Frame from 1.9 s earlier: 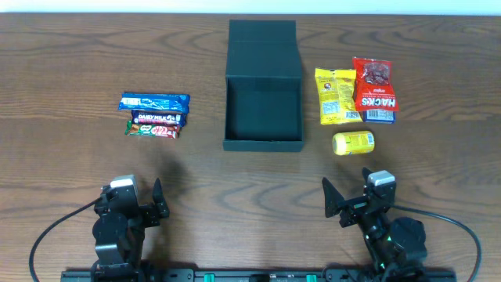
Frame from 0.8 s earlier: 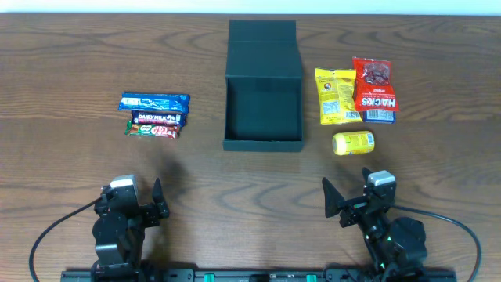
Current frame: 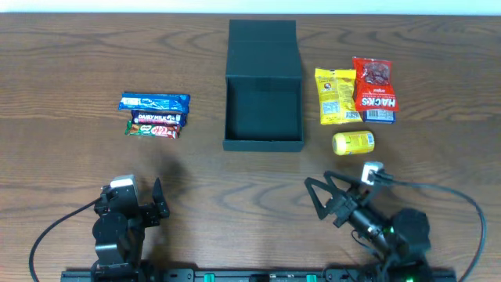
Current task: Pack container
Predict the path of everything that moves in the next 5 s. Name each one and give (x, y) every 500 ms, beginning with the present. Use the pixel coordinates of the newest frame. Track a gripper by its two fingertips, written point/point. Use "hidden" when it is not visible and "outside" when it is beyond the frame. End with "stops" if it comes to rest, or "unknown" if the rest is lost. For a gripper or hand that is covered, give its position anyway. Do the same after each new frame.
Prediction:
robot's right gripper: (306, 180)/(323, 174) (269, 110)/(295, 98) (245, 90)/(280, 89) (241, 109)/(276, 105) (269, 124)/(269, 124) (268, 137)/(268, 137) (270, 143)/(270, 143) (267, 130)/(267, 130) (318, 94)/(320, 94) (304, 120)/(355, 112) (301, 125)/(351, 117)

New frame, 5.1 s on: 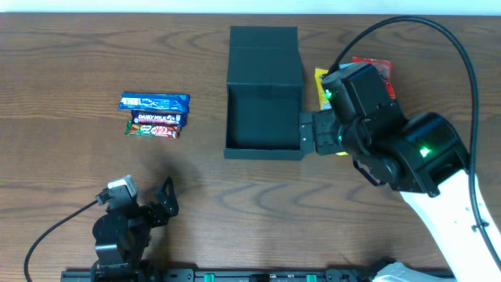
robot's left gripper: (135, 186)/(168, 178) (134, 162)/(161, 154) (120, 123)/(154, 108) (121, 93)/(152, 73) (123, 90)/(151, 67) (130, 87)/(154, 61) (147, 106)/(165, 77) (151, 111)/(166, 85) (149, 109)/(163, 85) (148, 110)/(162, 87) (152, 112)/(162, 95)
robot's right gripper: (303, 124)/(353, 118) (338, 65)/(387, 71) (340, 19)/(387, 20) (339, 14)/(387, 15) (339, 16)/(386, 18) (338, 23)/(385, 26) (338, 28)/(384, 30) stops

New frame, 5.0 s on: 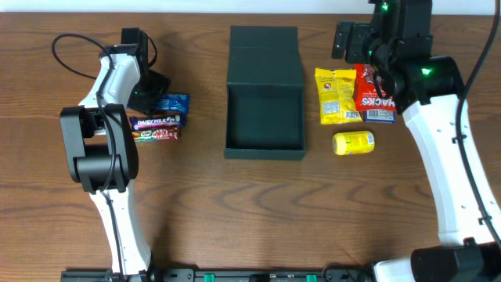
blue wrapped snack bar: (154, 102) (155, 98) (169, 73) (239, 78) (270, 94) (273, 97) (269, 106) (263, 113) stops
robot's left gripper: (152, 112)/(162, 95) (151, 112)/(158, 102) (159, 70)/(166, 58) (251, 85)/(258, 73) (274, 101)/(280, 88) (270, 103)/(274, 90) (266, 113)/(273, 91) (262, 112)/(272, 87) (242, 59)/(270, 53) (212, 51)/(244, 53) (213, 51)/(247, 55)
robot's right gripper: (338, 31)/(384, 33) (346, 29)/(392, 33) (381, 31)/(426, 44) (420, 43)/(463, 64) (422, 46)/(466, 66) (422, 48)/(466, 68) (421, 50)/(465, 70) (421, 50)/(465, 70) (393, 50)/(434, 61) (388, 58)/(415, 67) (382, 66)/(401, 77)

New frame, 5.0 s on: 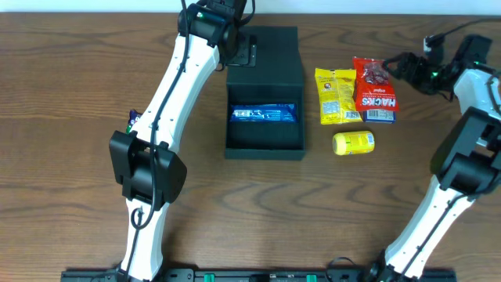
blue wrapped snack bar: (263, 113) (263, 113) (263, 113) (263, 113) (263, 113) (262, 113) (259, 114) (256, 115) stops
red Hacks candy bag: (375, 85) (369, 85) (366, 85) (372, 77) (353, 65) (272, 88) (236, 125) (240, 125) stops
robot's left gripper: (213, 51)/(247, 55) (213, 51)/(247, 54) (213, 51)/(247, 54) (213, 51)/(246, 54) (184, 38)/(217, 38) (155, 36)/(187, 32) (155, 37)/(187, 35) (155, 38)/(187, 36) (155, 38)/(187, 36) (171, 41)/(172, 41) (202, 94)/(202, 94)
robot's right gripper: (383, 64)/(402, 76) (368, 69)/(385, 79) (372, 80)/(375, 81) (377, 78)/(379, 79) (372, 35)/(375, 37) (282, 86)/(284, 86) (240, 107)/(242, 107) (248, 118)/(250, 119) (236, 129)/(258, 134) (256, 94)/(256, 94) (253, 102)/(253, 102)

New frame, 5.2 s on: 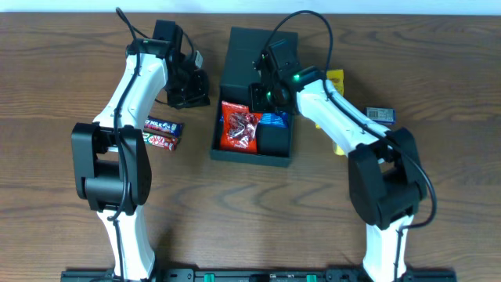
dark green box with open lid: (256, 97) (250, 104) (249, 106) (249, 106) (251, 106) (256, 106) stops
red Hacks candy bag: (240, 128) (233, 138) (233, 139) (233, 139) (236, 139) (241, 139) stops
robot's left gripper: (207, 102)/(208, 102) (213, 100)/(213, 100) (210, 100)/(210, 100) (193, 121)/(194, 121) (210, 139)/(210, 139) (215, 139)/(216, 139) stops
robot's right gripper: (251, 106)/(251, 106) (241, 122)/(241, 122) (241, 119)/(241, 119) (241, 120)/(241, 120) (241, 121)/(241, 121) (238, 133)/(238, 133) (252, 125)/(252, 125) (255, 133)/(255, 133) (251, 135)/(251, 135) (245, 133)/(245, 133) (239, 136)/(239, 136)

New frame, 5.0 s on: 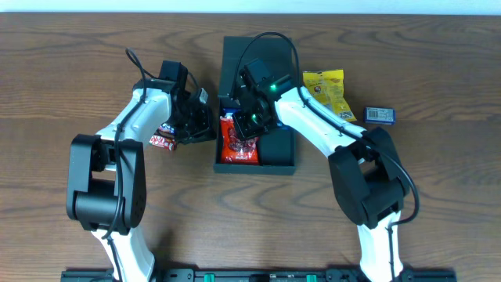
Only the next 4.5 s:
robot's right gripper: (239, 136)/(239, 136) (263, 134)/(263, 134) (258, 153)/(258, 153) (252, 153)/(252, 153) (246, 152)/(246, 152) (266, 108)/(266, 108) (340, 68)/(365, 70) (331, 81)/(356, 85) (325, 88)/(338, 92) (330, 92)/(330, 92)

